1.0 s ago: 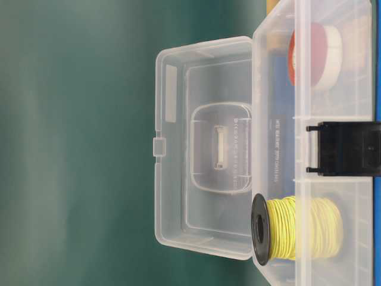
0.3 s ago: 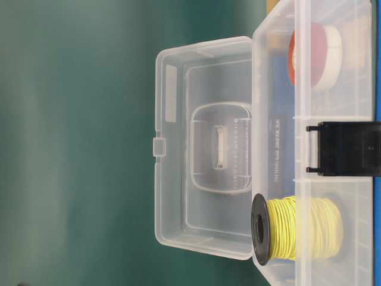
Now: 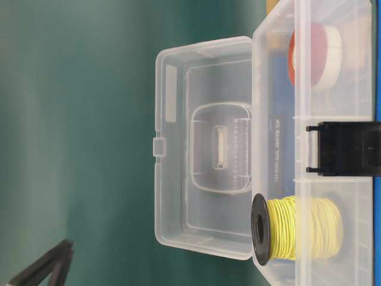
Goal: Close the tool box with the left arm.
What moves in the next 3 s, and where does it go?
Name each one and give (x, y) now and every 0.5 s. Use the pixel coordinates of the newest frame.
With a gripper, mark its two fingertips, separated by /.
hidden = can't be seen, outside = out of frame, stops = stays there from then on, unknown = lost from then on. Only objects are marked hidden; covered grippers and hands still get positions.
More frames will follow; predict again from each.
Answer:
translucent plastic toolbox lid: (204, 148) (204, 148) (204, 148) (202, 148) (211, 147) (229, 146) (247, 144)
black robot gripper: (69, 241)/(73, 244) (126, 200)/(130, 204) (168, 185)/(171, 190) (169, 184)/(173, 189) (153, 200)/(157, 205) (138, 228)/(142, 234) (123, 256)/(127, 262)

